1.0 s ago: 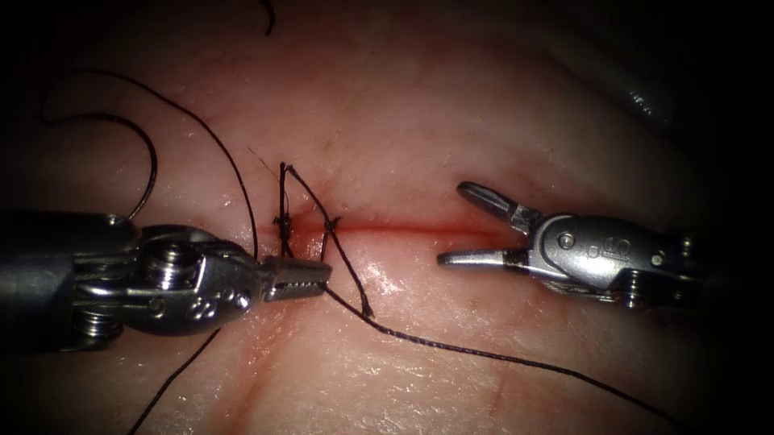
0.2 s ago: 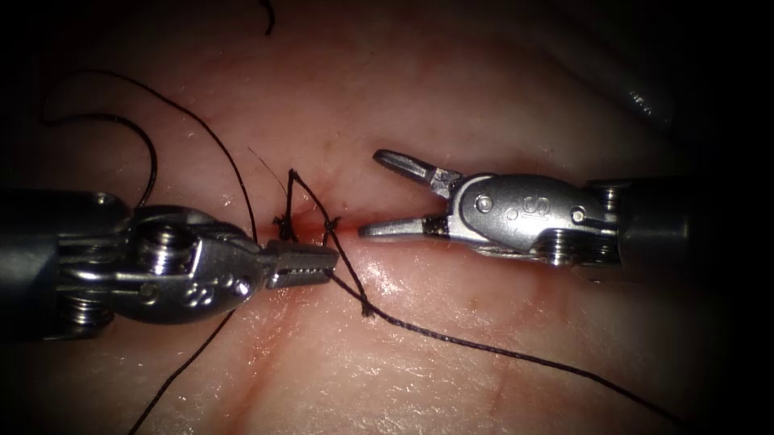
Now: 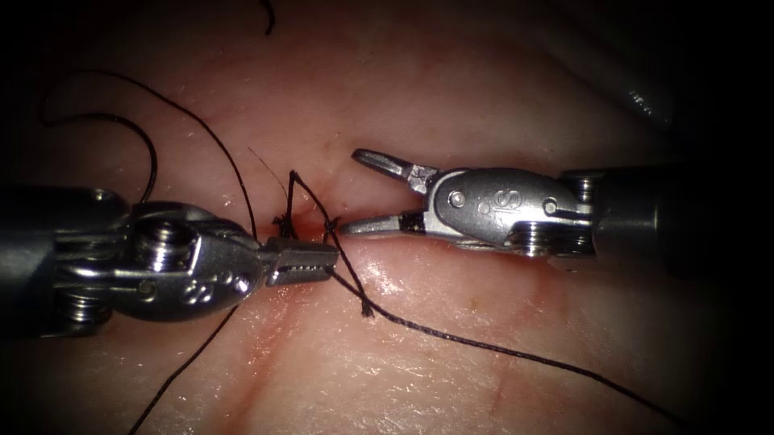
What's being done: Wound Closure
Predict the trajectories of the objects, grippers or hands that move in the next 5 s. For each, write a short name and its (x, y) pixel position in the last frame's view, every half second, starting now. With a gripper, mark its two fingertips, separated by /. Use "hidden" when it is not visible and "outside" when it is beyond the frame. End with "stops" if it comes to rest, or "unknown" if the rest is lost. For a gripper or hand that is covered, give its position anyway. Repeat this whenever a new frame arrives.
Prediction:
black suture thread tail: (429, 334) (429, 340) (433, 343) (438, 356) (440, 359) (441, 360) (441, 360) (481, 351) (530, 340) (599, 339) (621, 342)
left gripper: (339, 253)/(333, 274) (341, 260)/(336, 282) (347, 263)/(342, 285) (367, 276)/(363, 298) (372, 277)/(367, 300) (375, 280)/(369, 303) (374, 280)/(369, 303) (458, 318)/(452, 340) (563, 365)/(557, 387) (666, 399)/(659, 421) (669, 410)/(660, 424)
right gripper: (353, 153)/(339, 230) (304, 152)/(296, 227) (265, 147)/(256, 221) (265, 158)/(249, 228) (260, 163)/(244, 233) (262, 166)/(248, 227) (272, 182)/(267, 200) (359, 168)/(350, 196) (464, 146)/(450, 197) (554, 130)/(533, 193) (613, 113)/(588, 175)

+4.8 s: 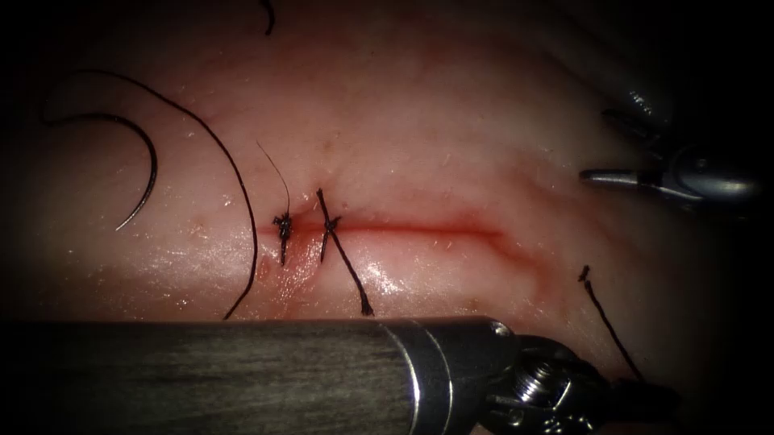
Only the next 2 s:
black suture thread tail: (620, 347) (623, 336) (599, 337) (589, 337) (589, 337)
left gripper: (680, 394)/(672, 417) (653, 433)/(641, 433) (526, 396)/(510, 433) (391, 373)/(373, 433) (314, 341)/(302, 433)
right gripper: (603, 114)/(579, 175) (626, 111)/(602, 174) (616, 114)/(591, 177) (587, 108)/(560, 172) (560, 108)/(534, 170)

